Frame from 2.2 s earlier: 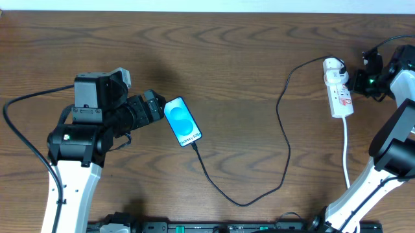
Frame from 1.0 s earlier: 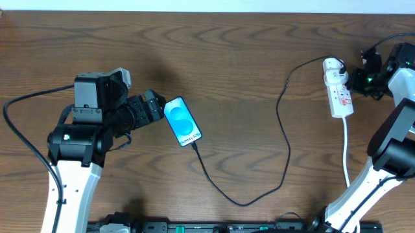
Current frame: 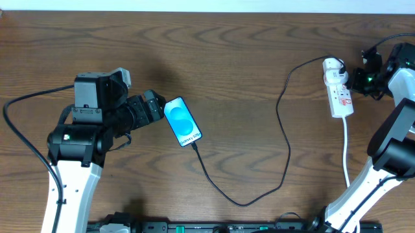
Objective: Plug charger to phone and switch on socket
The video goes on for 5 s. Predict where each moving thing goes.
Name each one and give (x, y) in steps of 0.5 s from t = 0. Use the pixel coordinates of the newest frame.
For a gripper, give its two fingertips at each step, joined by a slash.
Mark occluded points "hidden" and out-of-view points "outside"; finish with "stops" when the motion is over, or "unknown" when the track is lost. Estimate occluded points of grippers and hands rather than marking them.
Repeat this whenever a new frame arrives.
robot's right gripper: (345, 82)/(345, 82) (345, 82)/(345, 82) (345, 83)/(345, 83) (345, 82)/(345, 82) (345, 81)/(345, 81) (334, 86)/(334, 86) (354, 84)/(354, 84) (364, 75)/(393, 88) (359, 83)/(387, 92) (355, 80)/(383, 88) (352, 80)/(380, 87)

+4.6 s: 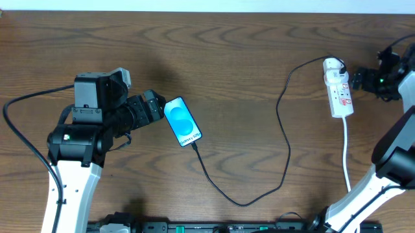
robot's right gripper: (353, 80)/(381, 87) (351, 81)/(380, 88) (349, 84)/(377, 94) (351, 84)/(377, 98) (349, 83)/(373, 99) (348, 83)/(372, 100) (346, 85)/(371, 101) (358, 78)/(384, 96) (362, 67)/(395, 80) (305, 79)/(339, 77) (301, 108)/(338, 102)

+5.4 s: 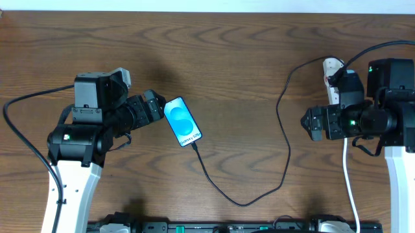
robot's left gripper: (135, 112)/(163, 101) (135, 112)/(163, 101) (135, 111)/(163, 101) (135, 111)/(163, 101) (135, 111)/(163, 101) (135, 111)/(163, 101) (135, 111)/(163, 101) (135, 111)/(163, 101) (113, 105)/(146, 99) (94, 107)/(132, 108) (98, 121)/(135, 122)
robot's right gripper: (302, 122)/(339, 116) (304, 113)/(340, 102) (302, 123)/(340, 107) (294, 132)/(332, 119) (290, 135)/(327, 126) stops

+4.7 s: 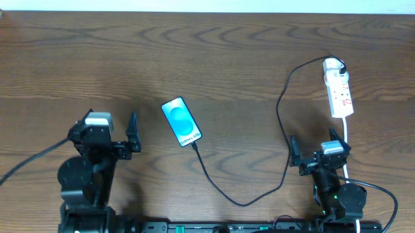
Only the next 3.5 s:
robot's left gripper: (94, 113)/(132, 114) (102, 126)/(138, 127) (105, 132)/(140, 132) stops

